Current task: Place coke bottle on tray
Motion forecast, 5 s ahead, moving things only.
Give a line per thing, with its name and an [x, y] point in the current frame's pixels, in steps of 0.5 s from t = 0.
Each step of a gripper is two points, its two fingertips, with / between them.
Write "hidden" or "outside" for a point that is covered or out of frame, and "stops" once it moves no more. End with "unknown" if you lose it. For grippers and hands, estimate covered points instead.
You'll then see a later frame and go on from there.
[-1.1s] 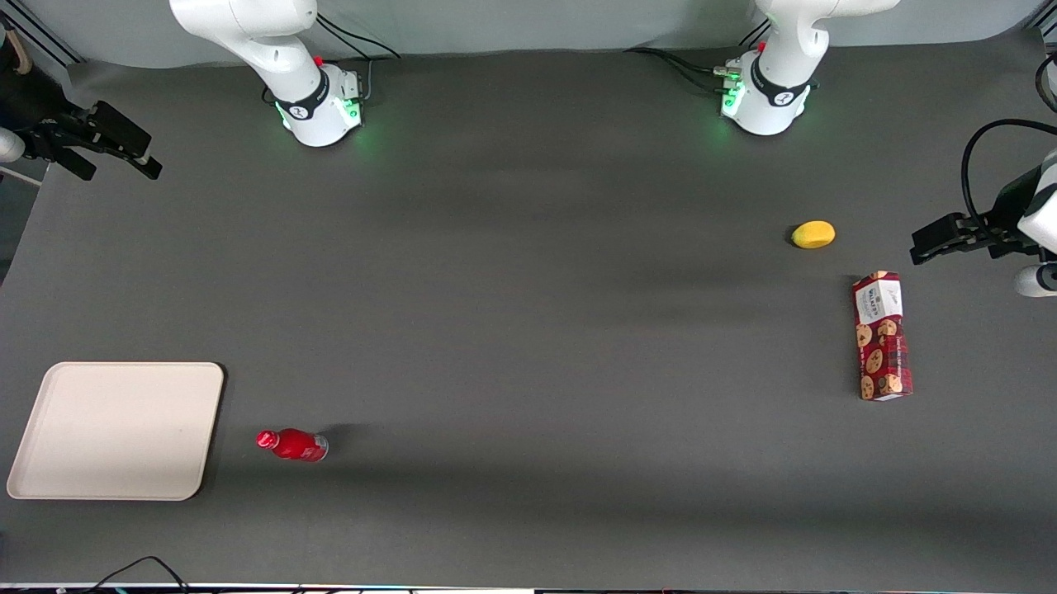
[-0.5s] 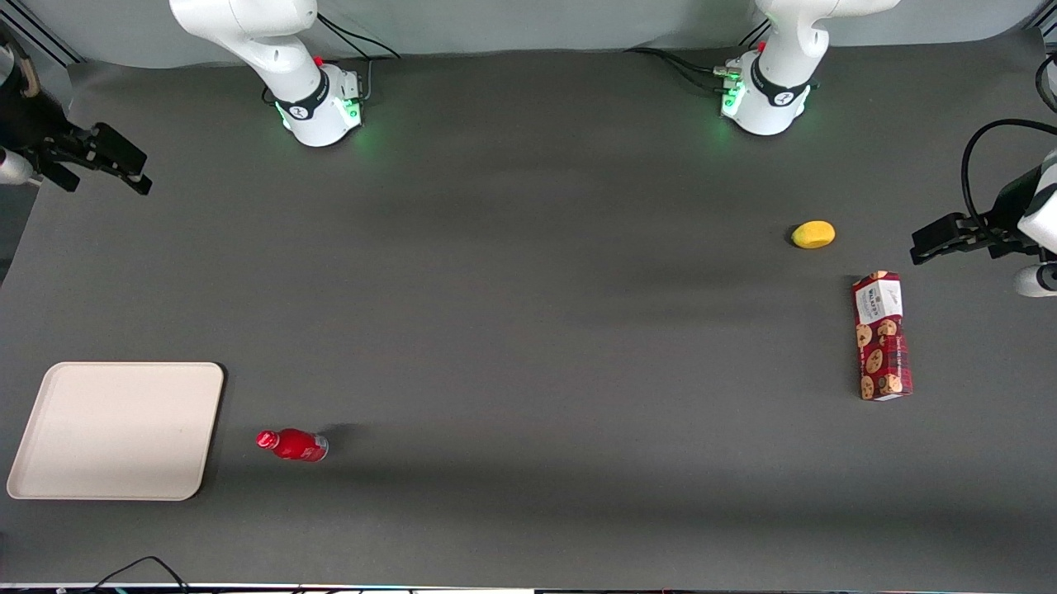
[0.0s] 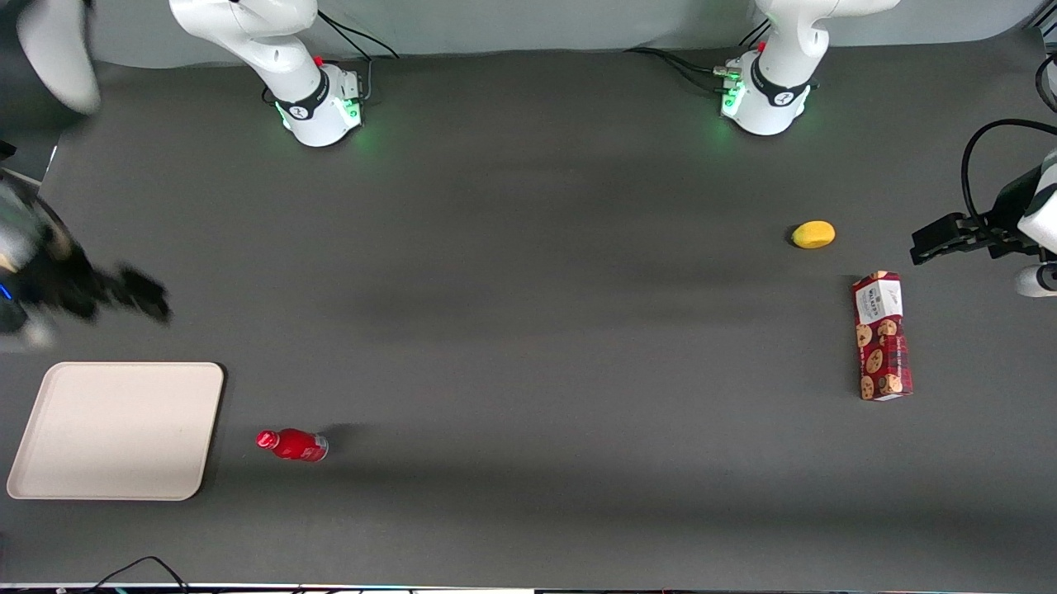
red coke bottle: [294, 444] [294, 444] [294, 444] [294, 444] [287, 441] [270, 435] [252, 428] [164, 393] [38, 351] [15, 363] [30, 385]
gripper: [98, 313]/[164, 313] [226, 456]/[277, 456] [258, 457]/[307, 457] [249, 437]/[291, 436] [255, 437]/[287, 437] [256, 443]/[286, 442] [264, 445]/[280, 443] [128, 393]/[150, 386] outside outside outside/[18, 381]

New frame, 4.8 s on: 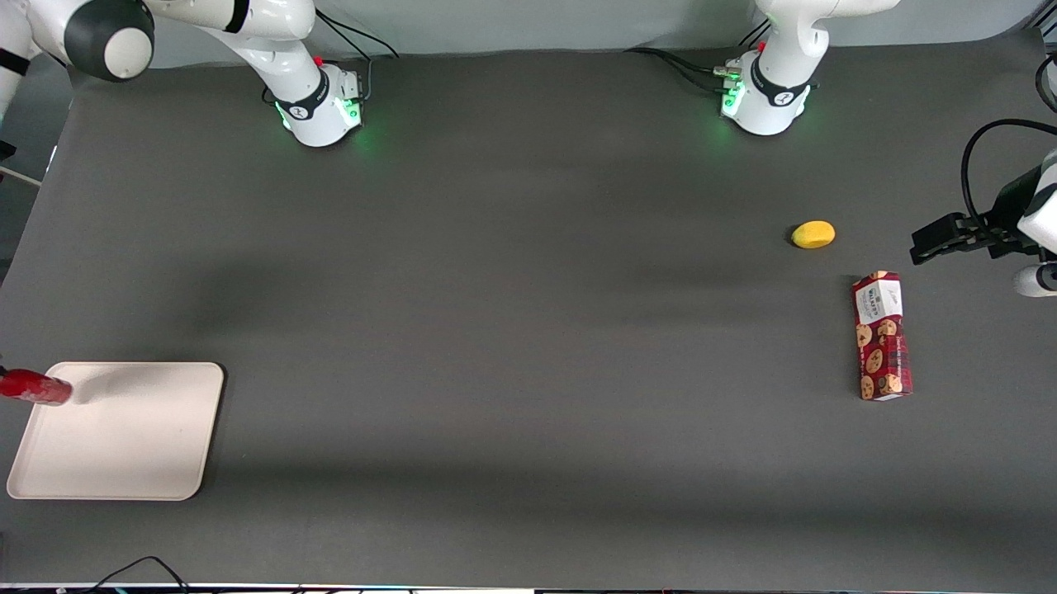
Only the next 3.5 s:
gripper: outside/[4, 373] outside/[10, 376] outside outside/[14, 376] outside/[21, 368] outside/[24, 373] outside/[31, 342] [39, 277]/[109, 258]

